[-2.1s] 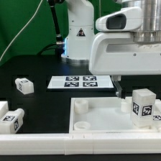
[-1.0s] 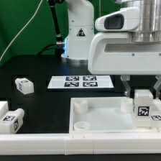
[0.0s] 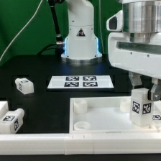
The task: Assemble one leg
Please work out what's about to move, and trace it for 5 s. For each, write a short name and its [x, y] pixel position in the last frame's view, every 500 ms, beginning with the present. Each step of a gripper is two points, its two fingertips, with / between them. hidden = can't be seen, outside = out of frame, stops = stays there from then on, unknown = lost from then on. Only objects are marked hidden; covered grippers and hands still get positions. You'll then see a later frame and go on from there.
gripper: [141, 95]/[152, 98] [132, 93]/outside [128, 96]/outside [128, 98]/[160, 96] [135, 97]/[152, 96] [135, 97]/[151, 97] [137, 95]/[150, 98] [138, 95]/[149, 98] [132, 91]/outside [128, 96]/outside [124, 98]/[157, 98]

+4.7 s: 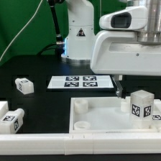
white table leg with tags: [142, 110] [142, 110] [139, 111] [140, 111] [142, 111] [142, 111] [142, 111] [142, 111] [142, 111] [140, 111] [135, 111]
white square tabletop: [112, 116] [112, 116] [111, 116] [111, 116] [112, 117] [113, 117] [113, 117] [113, 117] [113, 117] [111, 117] [109, 115]
gripper: [126, 97]/[160, 98] [124, 99]/[154, 97] [132, 98]/[146, 98] [133, 97]/[148, 98] [138, 96]/[152, 99] [139, 96]/[151, 99] [130, 94]/outside [125, 97]/[160, 99] [123, 98]/[156, 98] [133, 98]/[147, 98] [135, 97]/[151, 99]

